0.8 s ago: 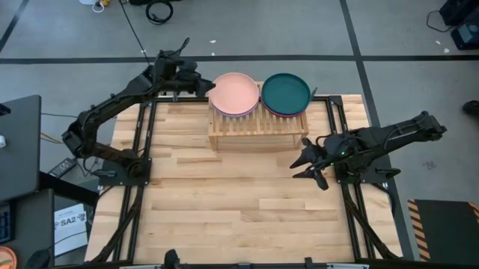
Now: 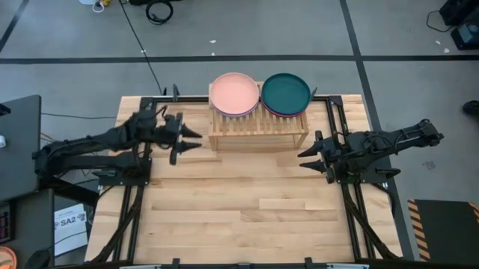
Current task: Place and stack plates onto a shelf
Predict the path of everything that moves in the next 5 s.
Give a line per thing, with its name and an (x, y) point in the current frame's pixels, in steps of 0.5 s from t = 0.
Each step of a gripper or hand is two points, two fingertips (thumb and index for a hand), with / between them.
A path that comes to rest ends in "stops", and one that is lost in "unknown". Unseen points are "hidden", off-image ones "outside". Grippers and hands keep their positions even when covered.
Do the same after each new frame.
robot's left gripper: (203, 136)/(203, 143) (193, 149)/(192, 156) (192, 152)/(190, 159) (193, 157)/(192, 163) (192, 157)/(192, 162) (191, 144)/(193, 150) (192, 149)/(193, 155) (188, 150)/(188, 158) stops

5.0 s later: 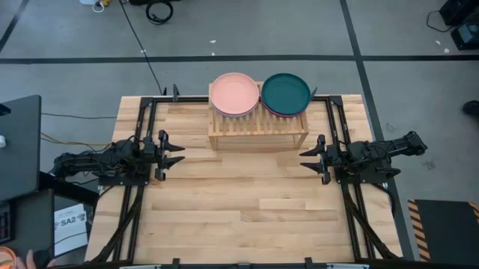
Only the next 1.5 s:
human hand: (18, 258)/(31, 250) (24, 264)/(37, 254) (25, 267)/(39, 258) (25, 267)/(39, 259)

